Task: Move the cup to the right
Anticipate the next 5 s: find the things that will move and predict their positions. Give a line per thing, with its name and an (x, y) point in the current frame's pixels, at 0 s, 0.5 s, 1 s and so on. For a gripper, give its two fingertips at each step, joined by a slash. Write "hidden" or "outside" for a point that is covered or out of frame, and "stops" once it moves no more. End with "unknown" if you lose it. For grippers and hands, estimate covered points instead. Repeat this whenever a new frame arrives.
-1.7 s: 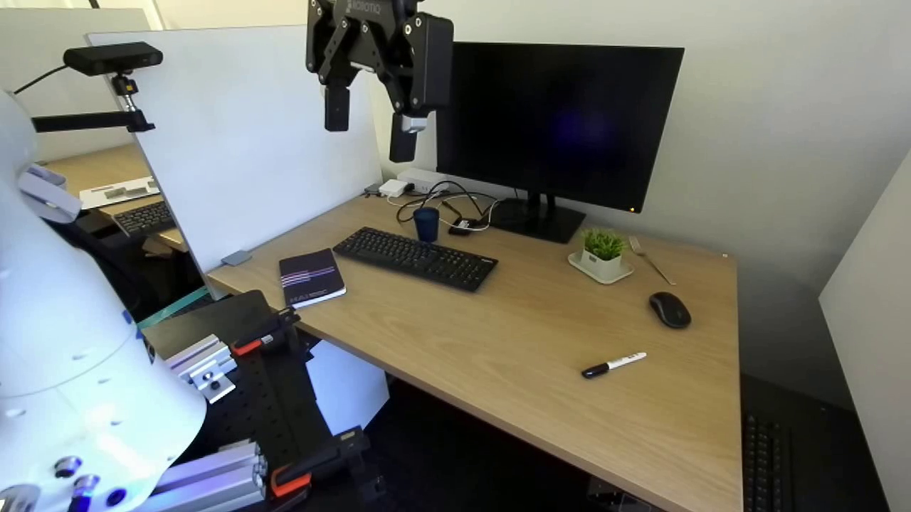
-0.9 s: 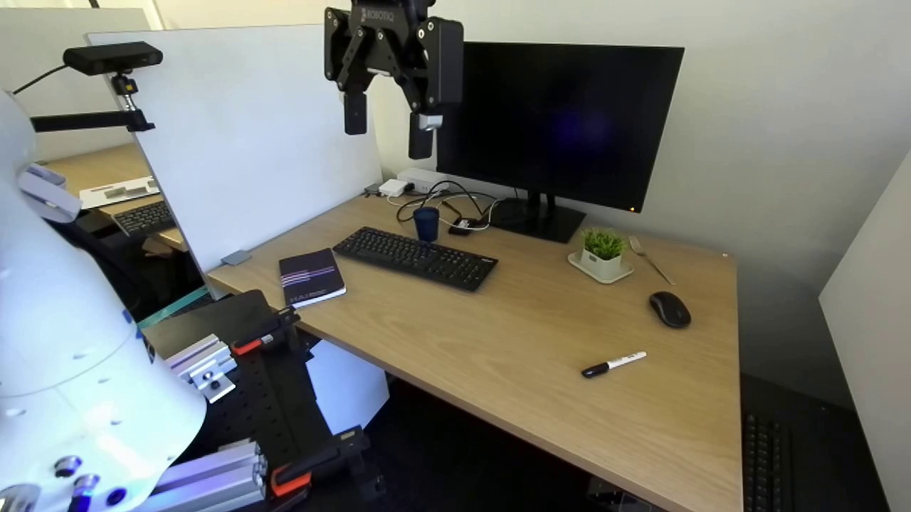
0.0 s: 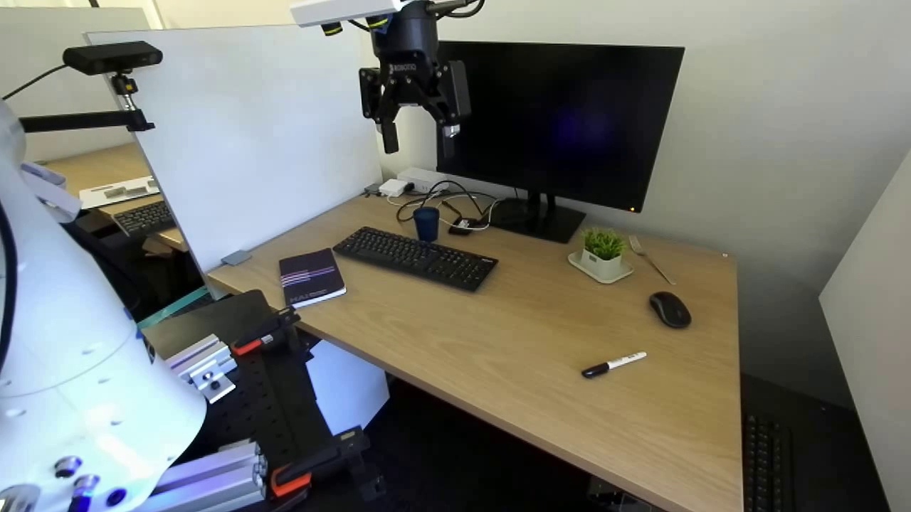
gripper: (445, 157)/(394, 154) (457, 167)/(410, 165) (454, 164)/(411, 163) (463, 163)/(423, 163) (475, 174)/(437, 174) (474, 175)/(438, 175) (475, 174)/(439, 174) (475, 175)/(439, 175) (479, 180)/(445, 179) (475, 188)/(443, 187) (466, 186)/(435, 186)

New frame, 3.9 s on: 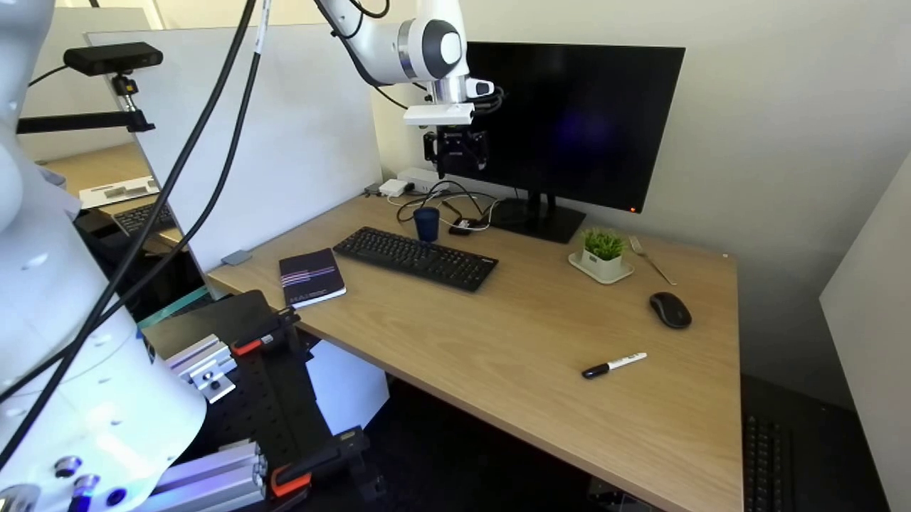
gripper: (479, 179)/(444, 178) (476, 188)/(443, 187) (467, 185)/(436, 185) (462, 198)/(432, 197) (458, 207)/(429, 203) (456, 214)/(428, 210) (453, 219)/(425, 214) (449, 220)/(421, 215) (445, 222)/(424, 218) (437, 222)/(432, 221) (452, 213)/(451, 213)

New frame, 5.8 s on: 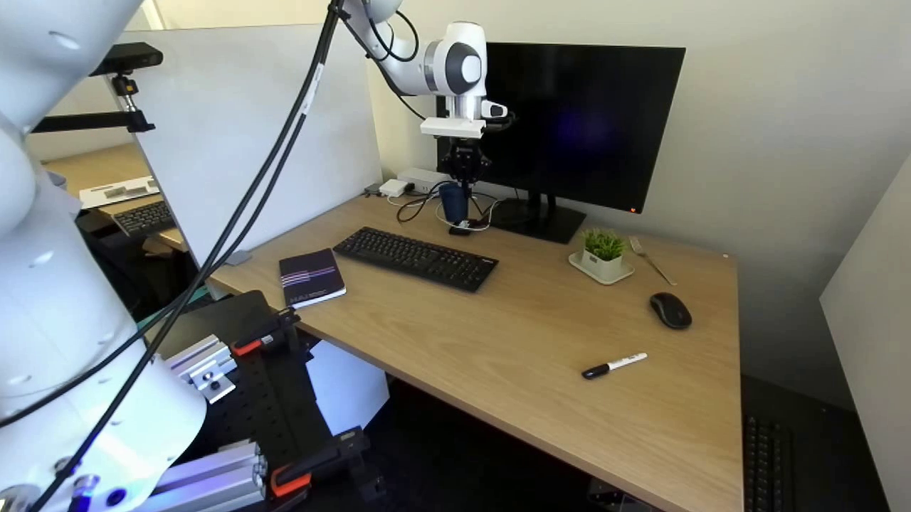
dark blue cup: (454, 203) (457, 228) (478, 260) (502, 283) (521, 297) (528, 287) (524, 272) (521, 283) stops
gripper: (468, 197)/(466, 196) (467, 222)/(466, 222) (493, 255)/(491, 255) (507, 285)/(506, 284) (531, 303)/(530, 302) (538, 284)/(538, 283) (530, 274)/(529, 273) (527, 286)/(527, 285) (528, 287)/(527, 285) (537, 289)/(529, 276) (563, 250)/(547, 229)

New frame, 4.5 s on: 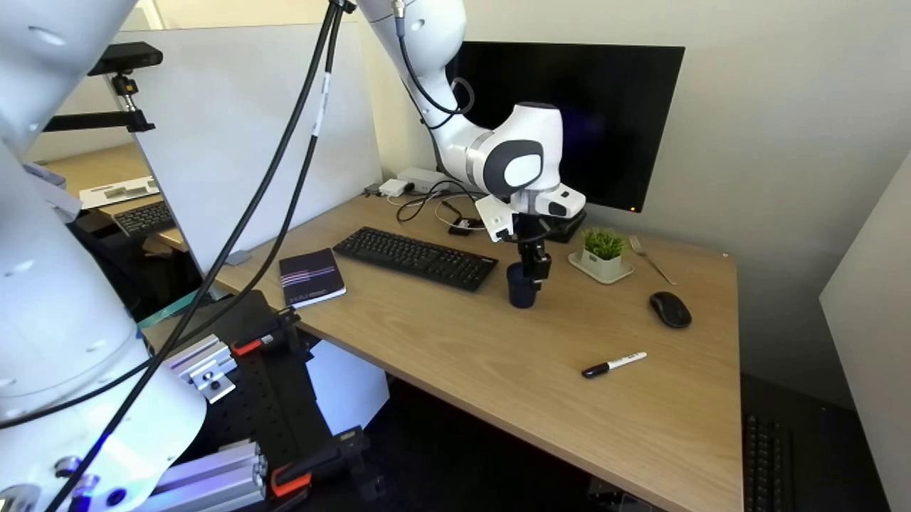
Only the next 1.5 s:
gripper: (535, 290)/(528, 277) (562, 254)/(547, 232) (547, 217)/(522, 201) (540, 230)/(510, 216)

